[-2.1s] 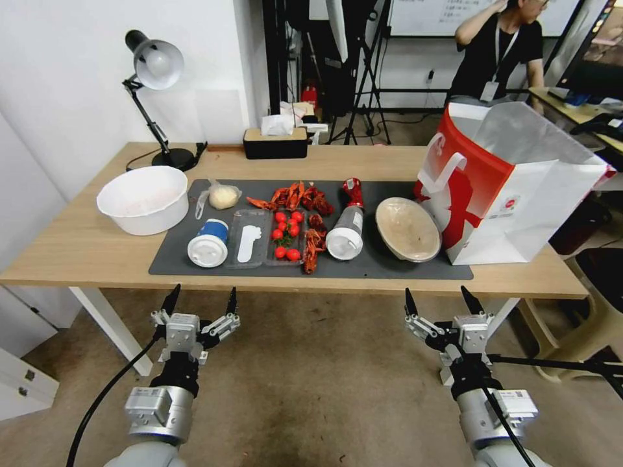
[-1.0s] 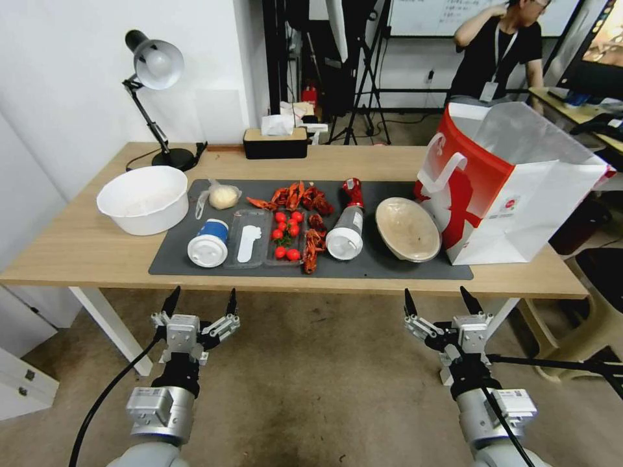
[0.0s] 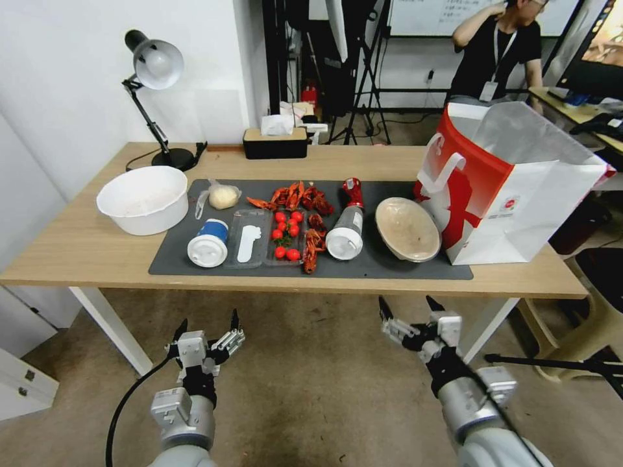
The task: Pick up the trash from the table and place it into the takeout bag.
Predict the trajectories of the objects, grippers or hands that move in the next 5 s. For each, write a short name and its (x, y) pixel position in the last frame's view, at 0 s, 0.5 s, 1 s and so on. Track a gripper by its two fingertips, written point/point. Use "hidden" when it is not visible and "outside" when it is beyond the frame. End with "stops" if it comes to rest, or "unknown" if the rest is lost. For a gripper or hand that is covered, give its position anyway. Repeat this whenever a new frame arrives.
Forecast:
beige paper bowl: (408, 230) (408, 230) (408, 230) (408, 230) (413, 220) (440, 174) (466, 128) (488, 91) hidden hidden hidden
robot's left gripper: (188, 321)/(235, 311) (183, 321)/(230, 311) (181, 322)/(228, 312) (178, 322)/(226, 311) stops
robot's right gripper: (426, 300)/(381, 303) (421, 282)/(404, 254) (419, 273)/(408, 242) (418, 258)/(407, 227) (418, 261)/(410, 236) (416, 251)/(414, 245) (447, 193)/(447, 193) (553, 95)/(553, 95) (583, 115)/(567, 113) (596, 122)/(544, 116) (526, 150)/(483, 134)

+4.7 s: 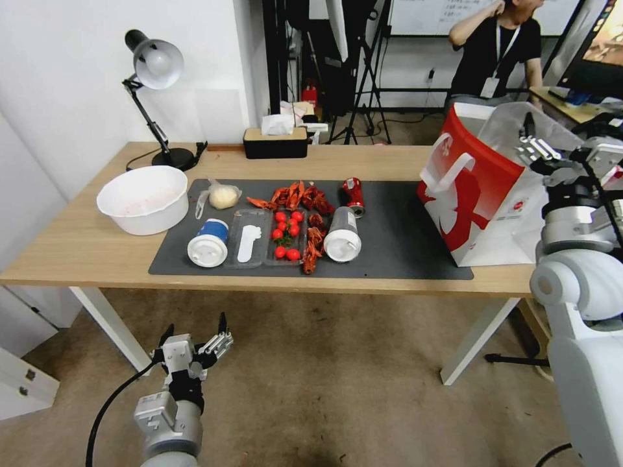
robot's right gripper: (594, 122)/(533, 113) (493, 182)/(456, 166) (485, 248)/(437, 245) (478, 271)/(430, 269) (467, 289)/(420, 288) (442, 269)/(400, 261) (408, 220)/(369, 210) (376, 215)/(338, 207) (374, 232)/(333, 227) (373, 242)/(334, 238) (374, 241)/(336, 237)

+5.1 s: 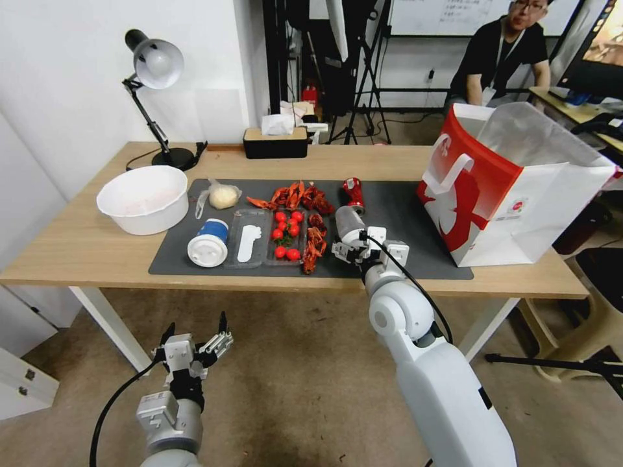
grey cup with white lid: (352, 233) (358, 216) (405, 157) (497, 90) hidden hidden hidden hidden hidden hidden hidden
robot's right gripper: (375, 240)/(336, 236) (371, 241)/(341, 237) (404, 175)/(370, 174) (518, 105)/(478, 97) (544, 118)/(489, 106) (533, 115)/(482, 101) (464, 139)/(417, 131) (456, 187)/(406, 187) (449, 279)/(402, 278) (440, 300)/(394, 298) (431, 289)/(386, 288)

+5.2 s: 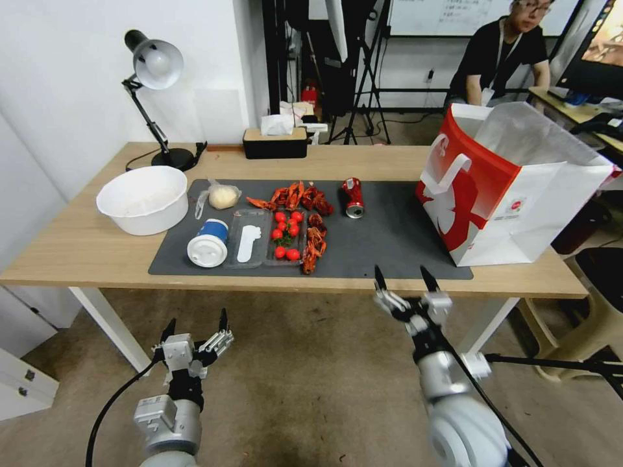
red soda can: (353, 197) (353, 197) (353, 197) (353, 197) (353, 197) (354, 196) (352, 169) (401, 103) (470, 93) hidden hidden
robot's right gripper: (423, 272)/(379, 272) (388, 229)/(348, 229) (382, 204)/(342, 202) (382, 181)/(345, 179) (368, 199)/(334, 198) (364, 203)/(346, 202) (363, 200)/(346, 199) (378, 119)/(356, 122) (501, 111)/(473, 110) (515, 120)/(467, 117) (481, 116)/(427, 116)

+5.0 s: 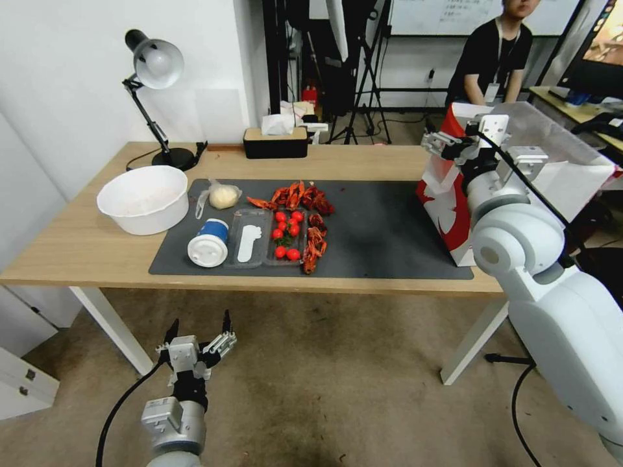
robot's left gripper: (180, 321)/(227, 312) (178, 320)/(226, 311) (180, 317)/(226, 307) (183, 316)/(230, 306) (174, 316)/(222, 307) (174, 317)/(222, 307) (166, 298)/(214, 289) (150, 249)/(197, 243) (178, 225)/(215, 213) (179, 236)/(216, 226) (190, 249)/(225, 237)
robot's right gripper: (483, 117)/(429, 117) (443, 155)/(393, 159) (433, 248)/(388, 250) (433, 284)/(388, 286) (427, 292)/(382, 294) (423, 295)/(378, 297) (420, 298)/(375, 300) (415, 300)/(370, 304) (414, 304)/(369, 308) (416, 308)/(371, 312) (417, 309)/(373, 314)

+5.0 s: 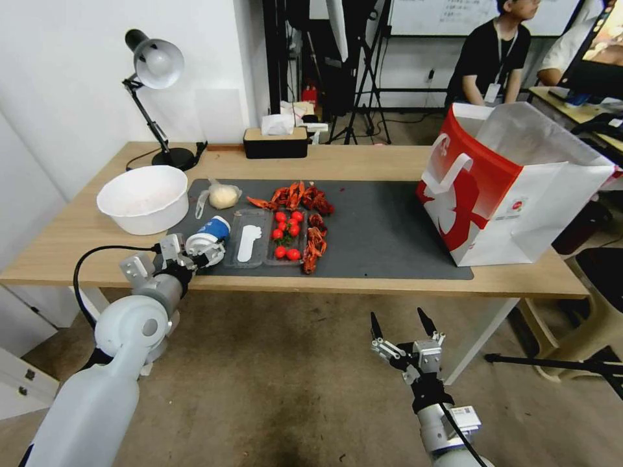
blue cup with white lid: (208, 240) (207, 239) (219, 200) (263, 149) (354, 121) (455, 100) (489, 111) (485, 123) hidden hidden hidden
robot's left gripper: (190, 249)/(225, 237) (196, 252)/(224, 241) (207, 221)/(227, 212) (251, 165)/(272, 163) (330, 122)/(354, 123) (435, 111)/(465, 116) (466, 113)/(495, 126) (467, 100)/(510, 124) (439, 100)/(482, 119) (359, 129)/(397, 144) (259, 167)/(301, 179)
robot's right gripper: (417, 309)/(373, 314) (418, 309)/(373, 313) (416, 311)/(372, 315) (414, 310)/(369, 315) (418, 311)/(373, 315) (419, 316)/(374, 320) (420, 318)/(375, 321) (420, 318)/(375, 321) (419, 318)/(374, 322) (414, 320)/(370, 324) (412, 321)/(368, 325)

